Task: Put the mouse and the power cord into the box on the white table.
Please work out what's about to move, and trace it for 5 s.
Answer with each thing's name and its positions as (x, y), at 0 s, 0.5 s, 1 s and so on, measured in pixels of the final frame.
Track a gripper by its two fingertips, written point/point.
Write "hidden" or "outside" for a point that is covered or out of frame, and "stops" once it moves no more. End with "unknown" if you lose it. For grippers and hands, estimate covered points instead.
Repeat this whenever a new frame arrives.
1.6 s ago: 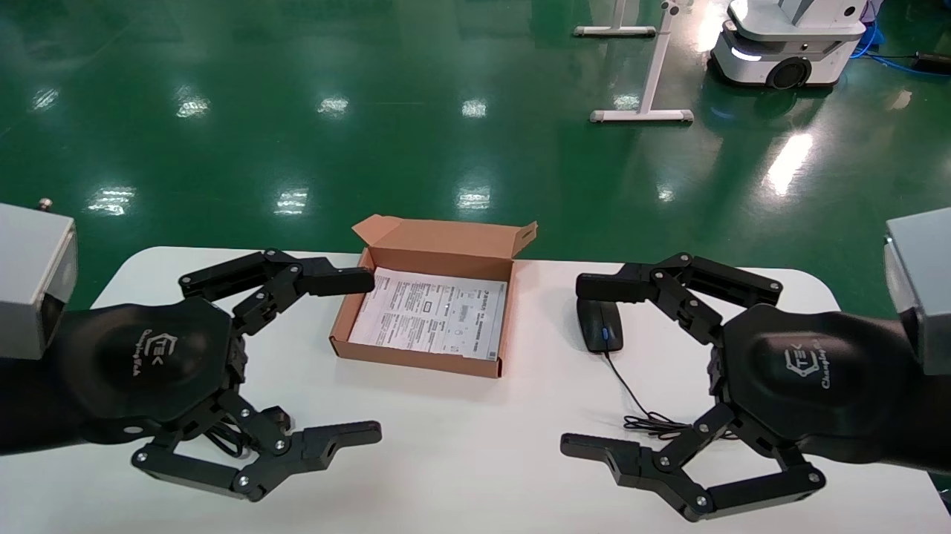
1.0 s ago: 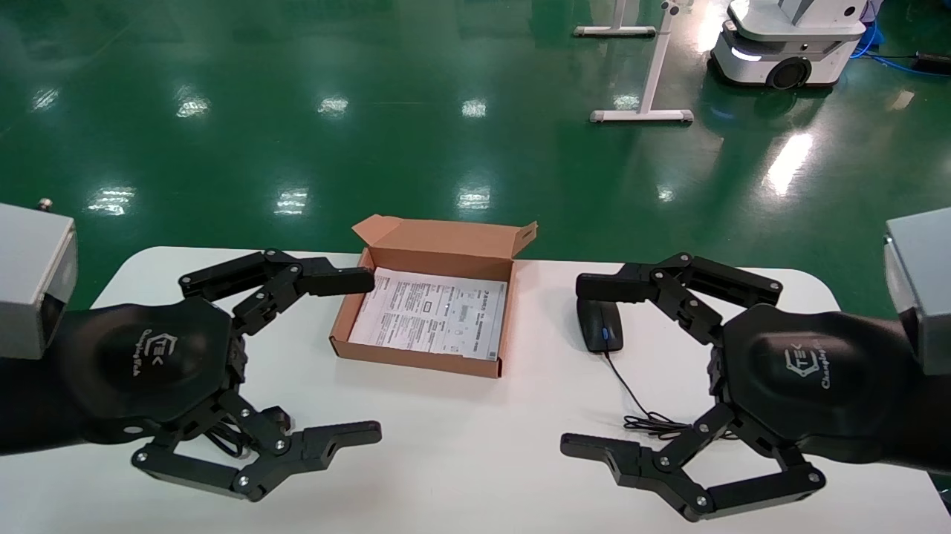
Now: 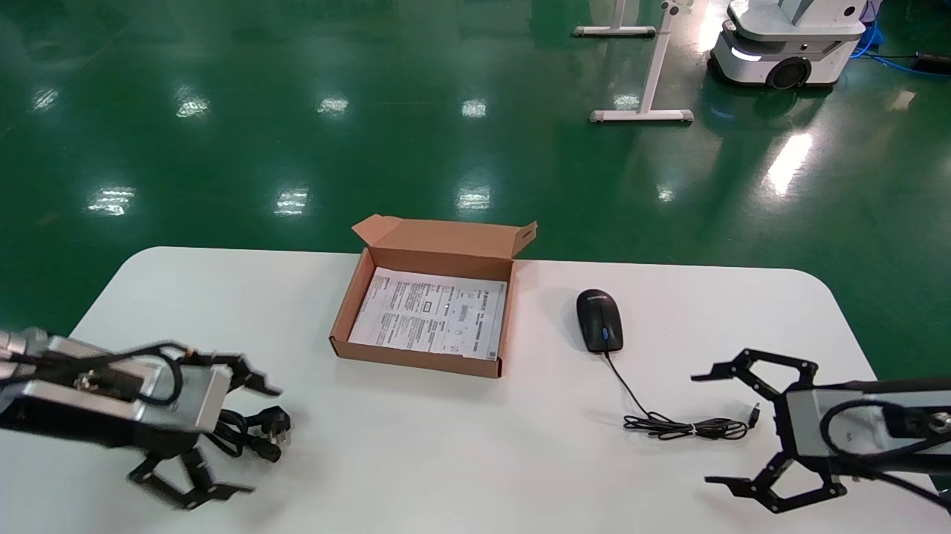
black wired mouse: (599, 322) (599, 322) (599, 322) (599, 322) (599, 321) (596, 318) (588, 304) (537, 260) (400, 243) (411, 321) (408, 324)
black bundled power cord: (217, 427) (217, 427) (217, 427) (217, 427) (217, 428) (218, 423) (220, 333) (230, 107) (239, 79) (226, 104) (229, 171)
robot's left gripper: (273, 464)/(292, 389) (215, 456)/(240, 388) (195, 455)/(218, 390) (199, 444)/(217, 382) (204, 438)/(219, 388) (213, 426)/(220, 402) (213, 309)/(213, 302) (215, 94)/(213, 87) (213, 57)/(211, 49) (200, 75)/(198, 67) (211, 140)/(210, 133)
robot's right gripper: (702, 441)/(697, 365) (720, 440)/(708, 372) (704, 436)/(694, 372) (697, 447)/(689, 385) (692, 439)/(686, 391) (686, 424)/(683, 402) (676, 320)/(676, 313) (580, 170)/(581, 164) (472, 196)/(472, 191) (450, 268)/(449, 263) (446, 279)/(444, 270)

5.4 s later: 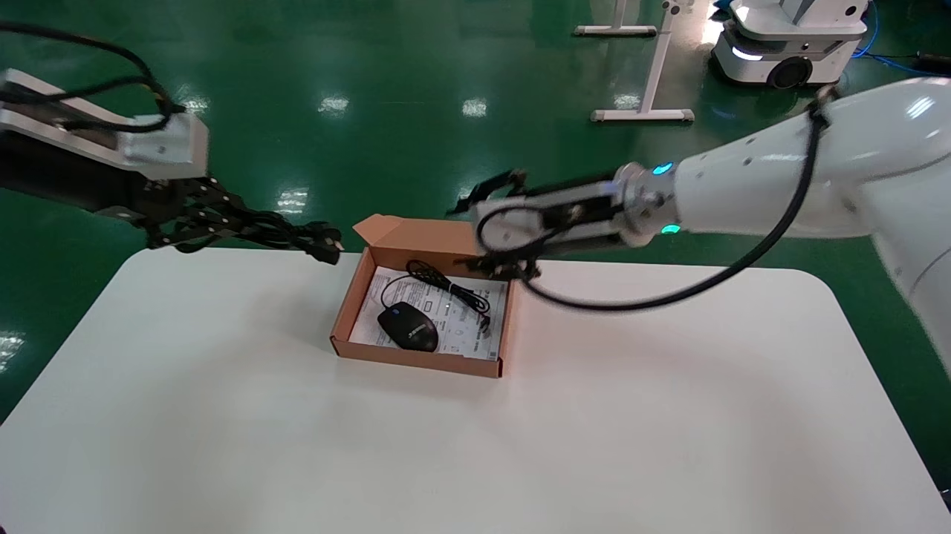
black bundled power cord: (263, 231) (398, 236) (431, 257) (431, 282) (432, 289) stops
robot's left gripper: (269, 188)/(269, 182) (382, 212)/(382, 207) (420, 239)/(420, 234) (433, 263)/(433, 257) (464, 279)/(461, 262) (468, 285)/(454, 243) (434, 298)/(412, 229) (376, 357)/(362, 253) (357, 391)/(349, 271) (360, 383)/(351, 267) (361, 380)/(352, 265)
robot's right gripper: (485, 234)/(483, 210) (638, 191)/(645, 138) (681, 213)/(692, 148) (674, 227)/(684, 161) (638, 235)/(657, 168) (612, 246)/(638, 175) (601, 281)/(627, 201) (599, 372)/(615, 266) (602, 422)/(610, 299) (601, 408)/(612, 290) (601, 404)/(612, 288)

